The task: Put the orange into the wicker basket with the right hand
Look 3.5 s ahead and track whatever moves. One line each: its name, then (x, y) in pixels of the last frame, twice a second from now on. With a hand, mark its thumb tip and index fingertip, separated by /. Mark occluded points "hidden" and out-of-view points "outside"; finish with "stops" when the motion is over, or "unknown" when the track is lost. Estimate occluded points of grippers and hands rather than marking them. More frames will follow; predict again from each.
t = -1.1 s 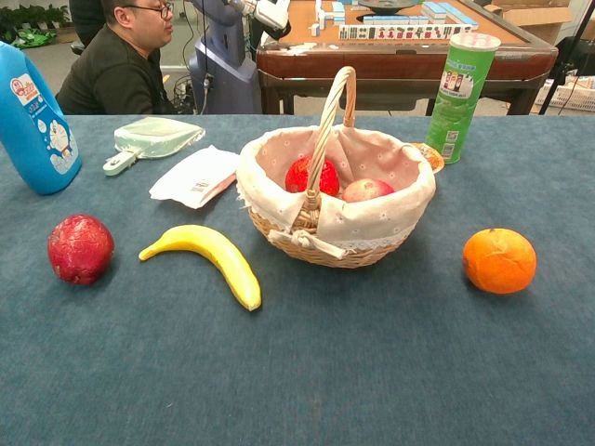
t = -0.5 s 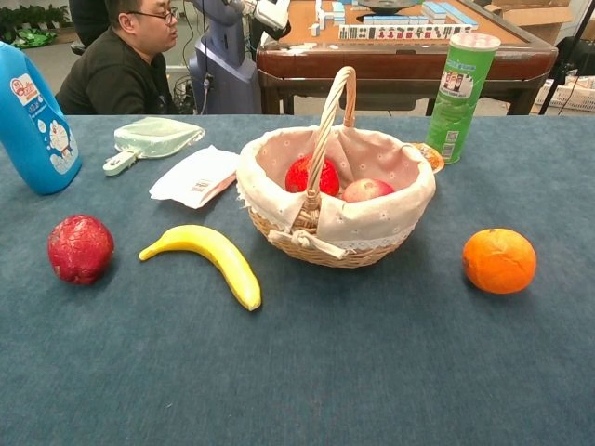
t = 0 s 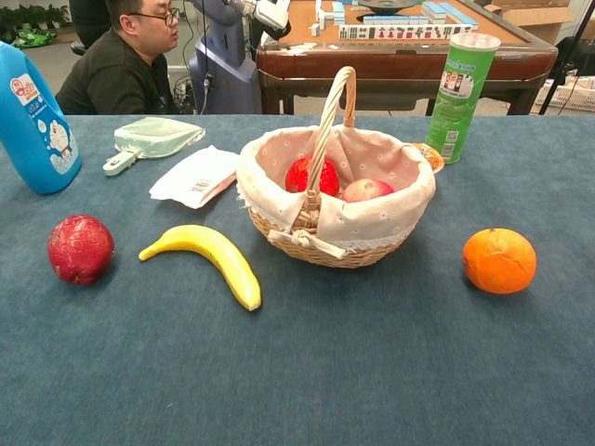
orange: (499, 261) (499, 261) (499, 261) (498, 260) (477, 193) (433, 133) (333, 175) (336, 173)
right robot hand: outside (563, 268)/(496, 179) (536, 295)/(469, 216) (516, 291)/(467, 232) (491, 226)/(446, 165) (444, 167)/(404, 105) (450, 169)/(405, 80) (588, 172)/(539, 69)

